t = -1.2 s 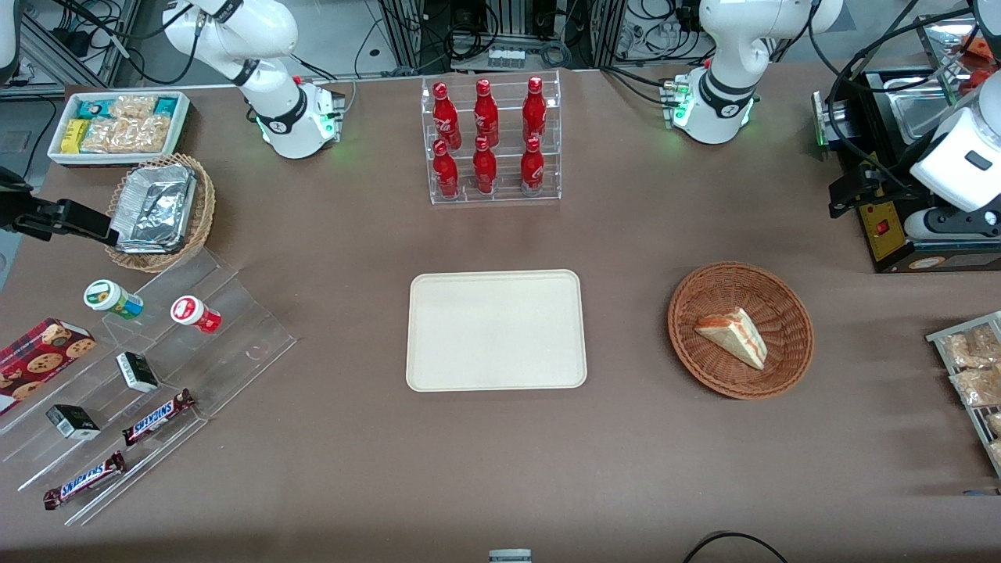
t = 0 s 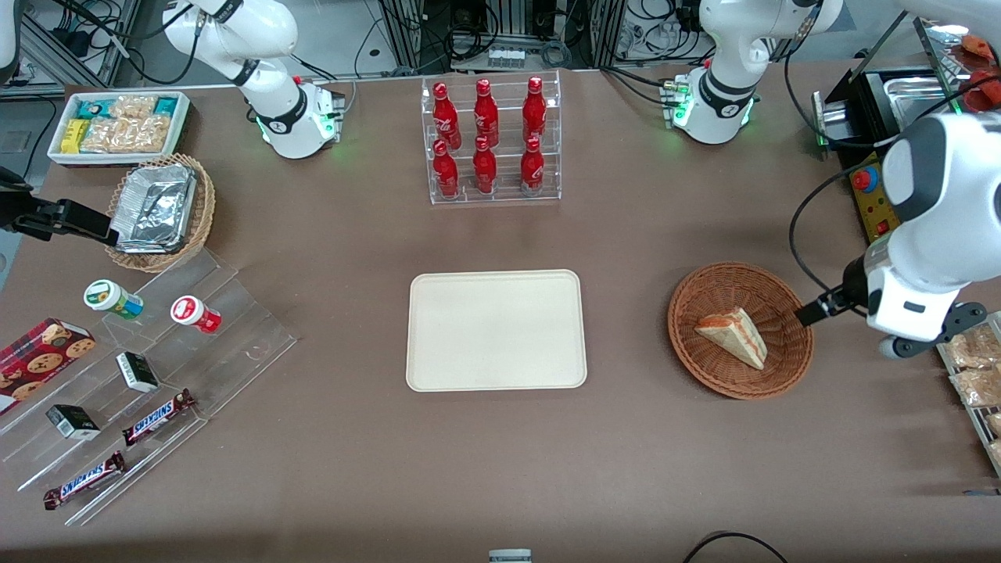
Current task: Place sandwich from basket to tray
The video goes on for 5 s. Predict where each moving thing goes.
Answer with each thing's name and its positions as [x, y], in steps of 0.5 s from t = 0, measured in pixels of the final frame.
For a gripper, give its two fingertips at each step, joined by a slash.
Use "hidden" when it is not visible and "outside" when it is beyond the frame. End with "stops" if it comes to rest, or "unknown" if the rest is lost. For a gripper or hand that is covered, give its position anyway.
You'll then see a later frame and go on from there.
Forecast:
triangular sandwich: [735, 335] [735, 335] [735, 335] [735, 335] [735, 335] [735, 335] [728, 326] [707, 314] [611, 311] [525, 324] [493, 330]
gripper: [803, 316]/[850, 293] [777, 336]/[809, 304] [753, 335]/[778, 302] [740, 337]/[763, 305] [723, 339]/[746, 308] [722, 345]/[741, 318] [730, 336]/[734, 329] [706, 307]/[713, 300] [597, 290]/[606, 287] [508, 309]/[517, 308] [489, 314]/[498, 314]

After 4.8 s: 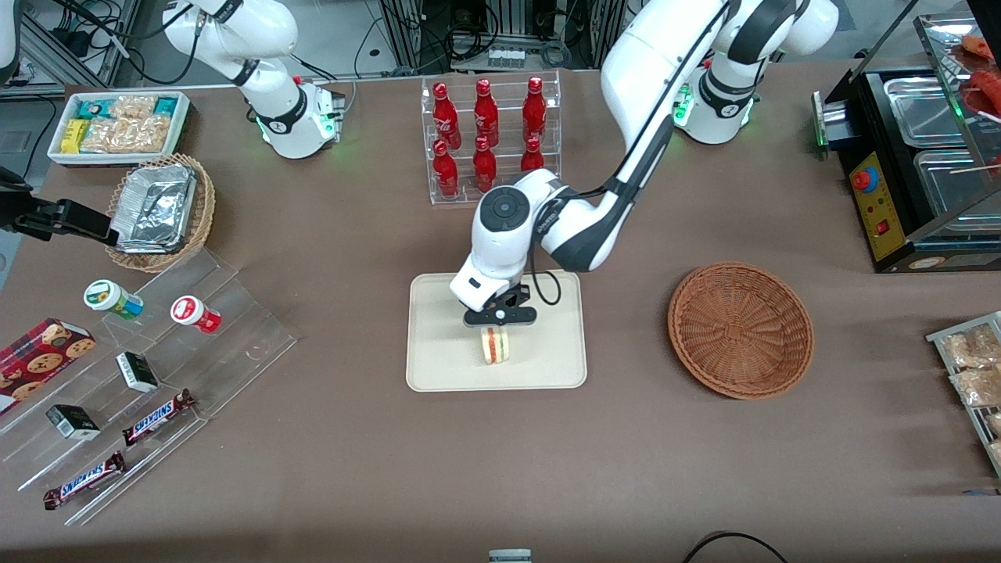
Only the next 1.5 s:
gripper: [488, 314]/[497, 313] [491, 315]/[500, 315] [475, 316]/[508, 318] [557, 295]/[610, 285]

